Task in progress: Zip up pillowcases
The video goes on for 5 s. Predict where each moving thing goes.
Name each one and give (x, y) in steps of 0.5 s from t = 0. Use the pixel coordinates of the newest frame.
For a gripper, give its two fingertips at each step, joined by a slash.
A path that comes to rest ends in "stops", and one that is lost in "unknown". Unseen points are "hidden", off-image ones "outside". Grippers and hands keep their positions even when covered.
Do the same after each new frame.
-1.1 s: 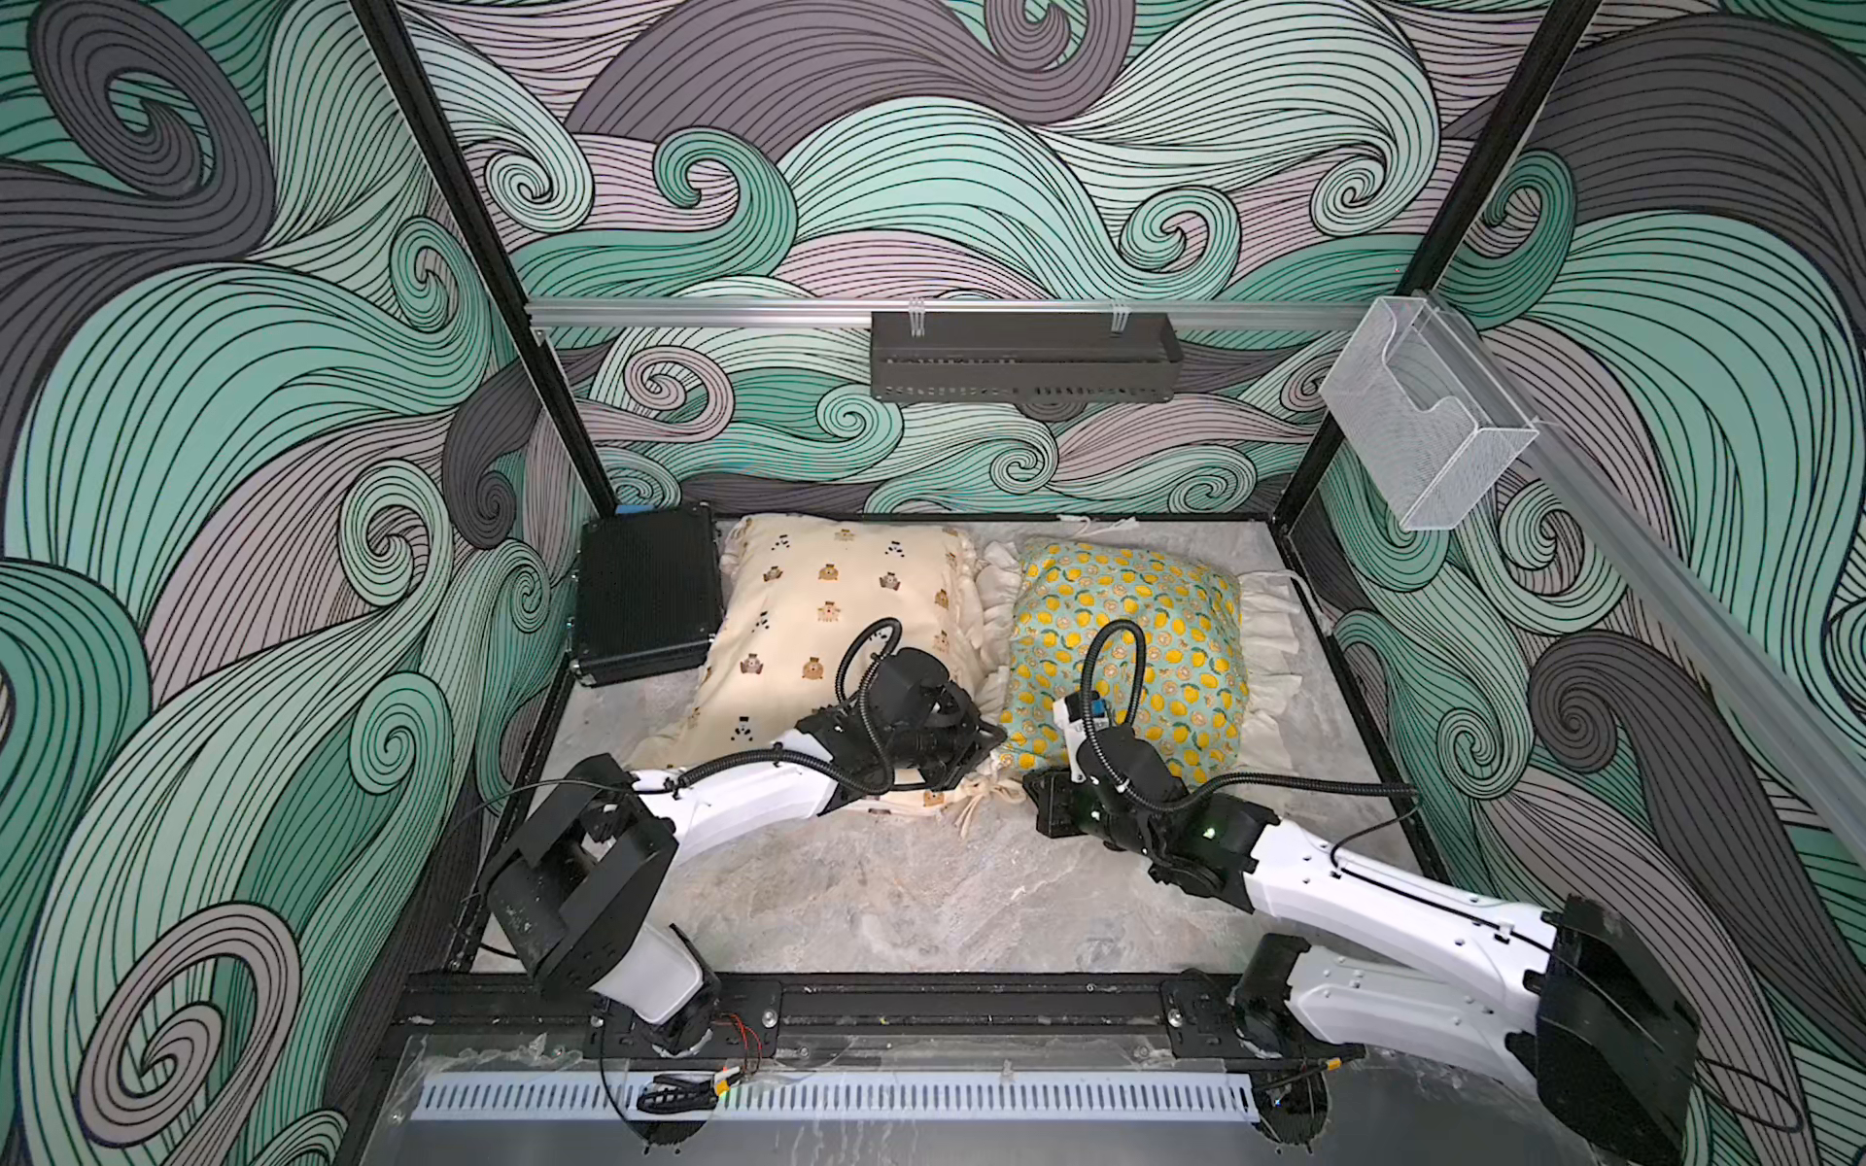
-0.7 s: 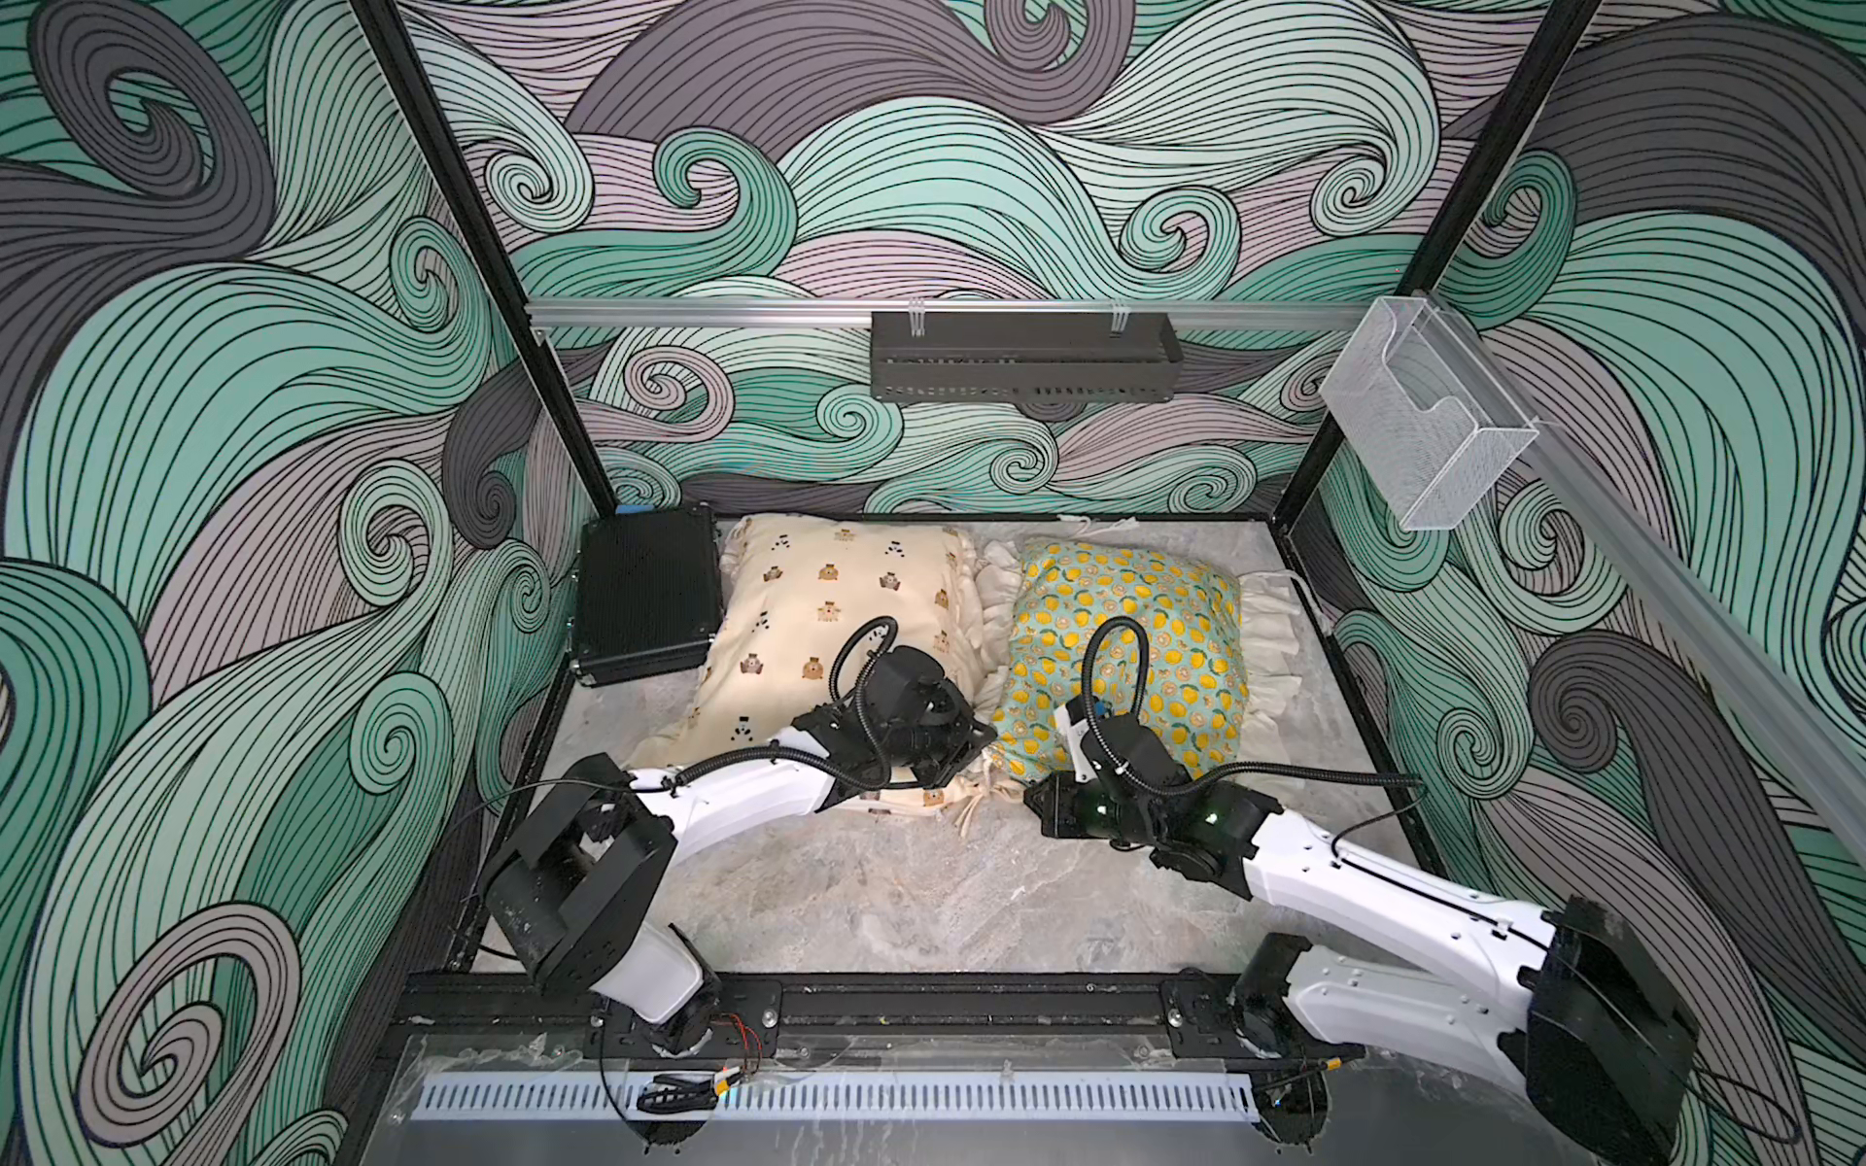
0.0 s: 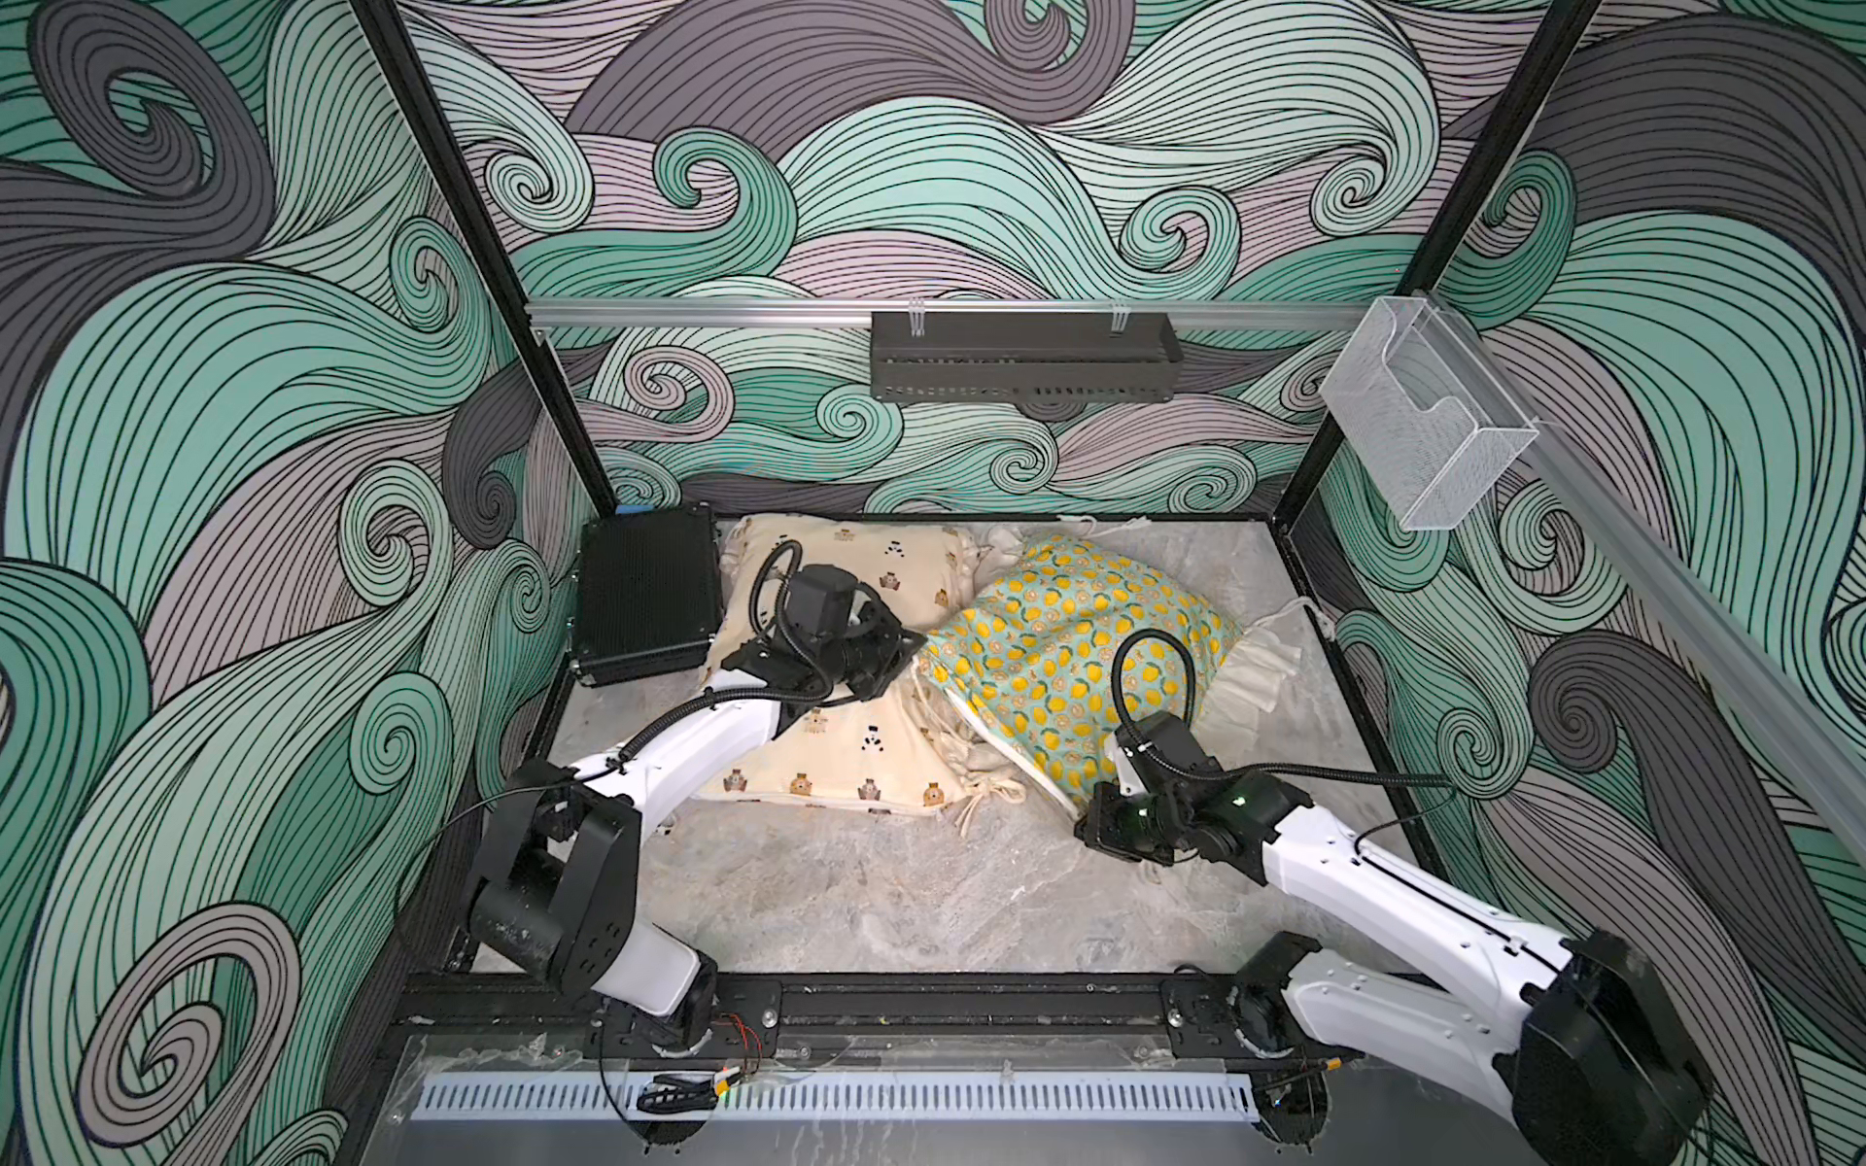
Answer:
lemon-print ruffled pillow: (1088, 662) (1070, 671) (1070, 685) (1071, 685) (1081, 686) (1106, 689) (1125, 692) (1135, 694) (1138, 691) (1143, 681) (1143, 676)
robot's left gripper: (919, 643)/(921, 641) (903, 631)/(904, 629) (925, 642)/(927, 640) (926, 660)/(927, 658) (946, 669)/(948, 667) (1006, 715)/(1008, 714) (1082, 758)/(1084, 757) (1050, 793)/(1053, 792) (1021, 809)/(1045, 809) (1007, 781)/(1048, 783) (875, 678)/(949, 671)
robot's right gripper: (1076, 832)/(1080, 833) (1102, 834)/(1117, 840) (1061, 777)/(1091, 788) (1013, 751)/(1043, 765) (1030, 757)/(1061, 770) (1110, 728)/(1140, 746) (1168, 693)/(1199, 719) (1072, 740)/(1110, 760) (1060, 757)/(1099, 773) (1112, 722)/(1150, 744) (1131, 686)/(1176, 710)

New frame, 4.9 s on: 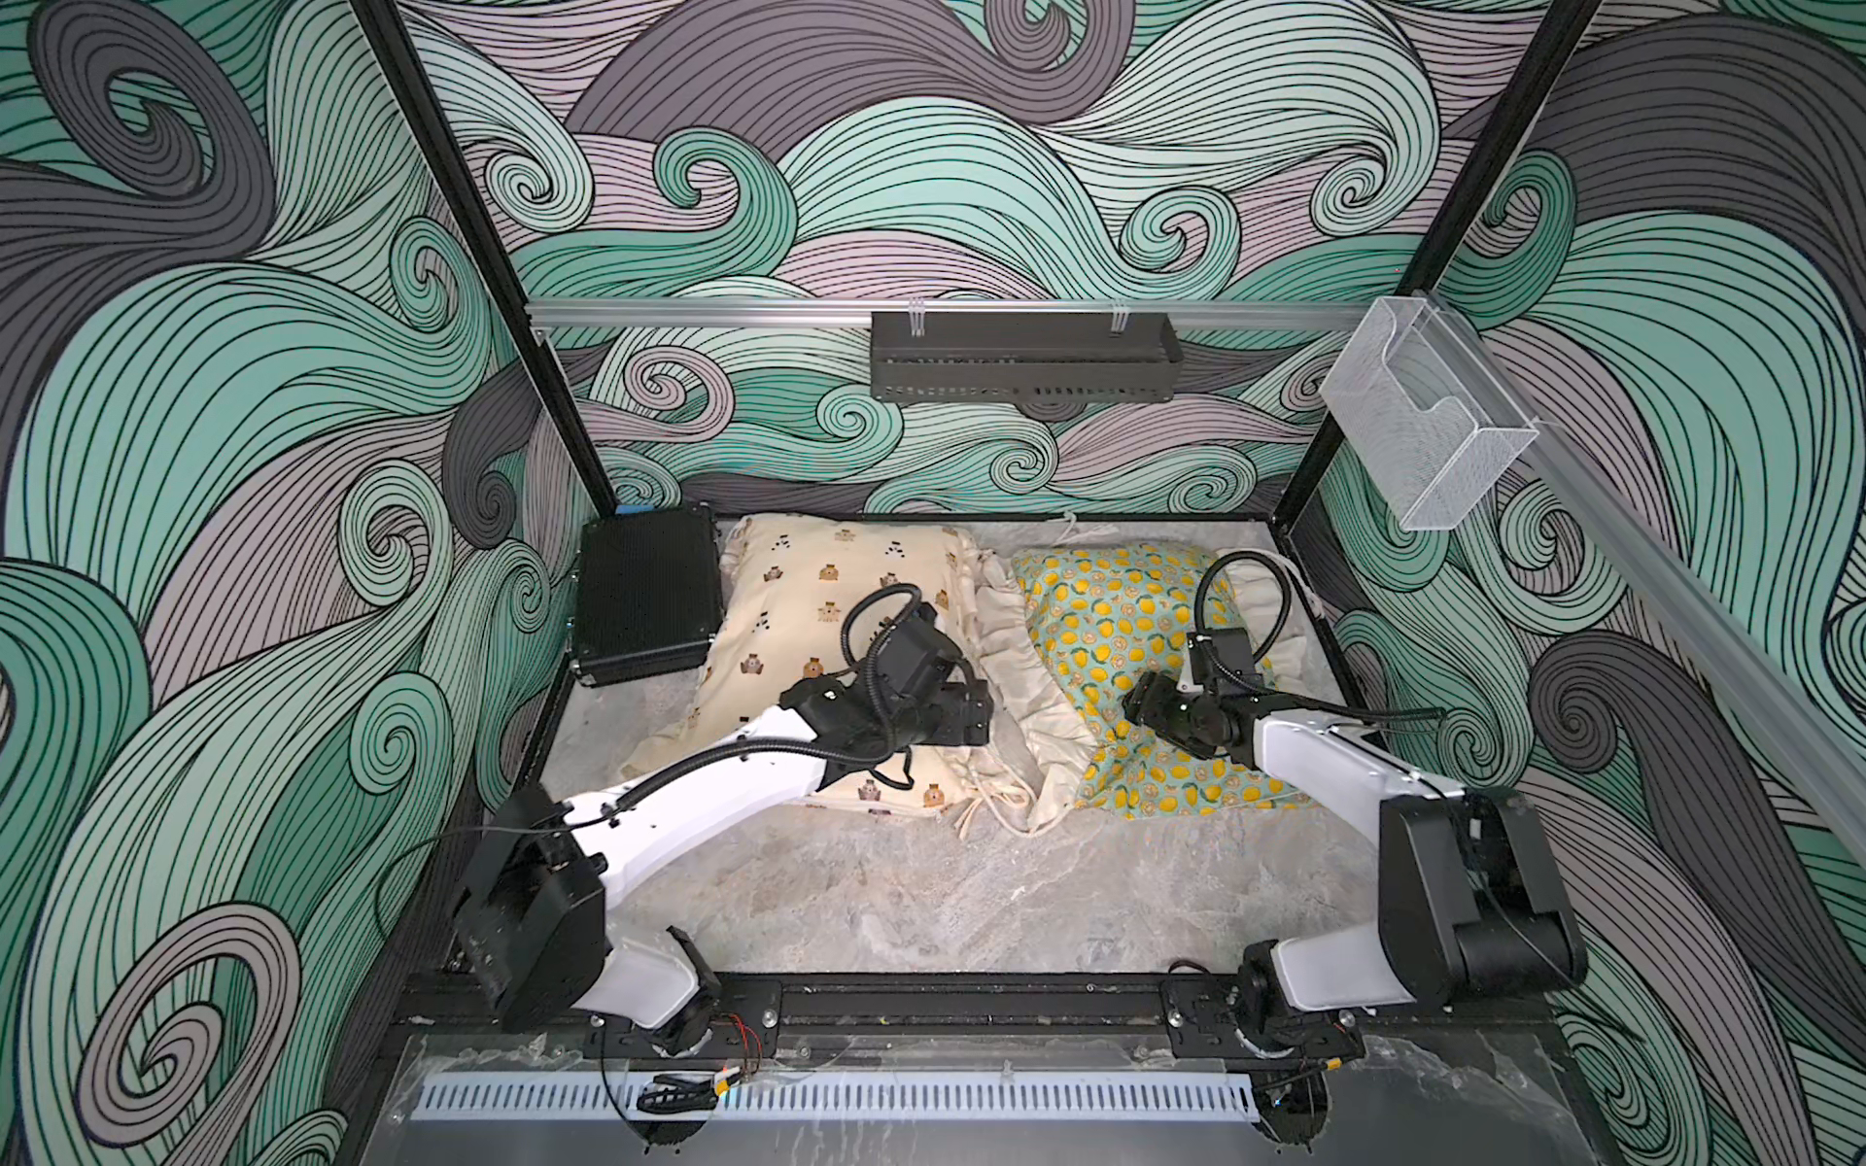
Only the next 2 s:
robot's left gripper: (919, 705)/(989, 705) (723, 643)/(799, 620) (644, 683)/(716, 662) stops
robot's right gripper: (1125, 701)/(1166, 723) (1185, 653)/(1257, 682) (1196, 668)/(1270, 687) (1168, 671)/(1239, 678) (1166, 669)/(1237, 676)

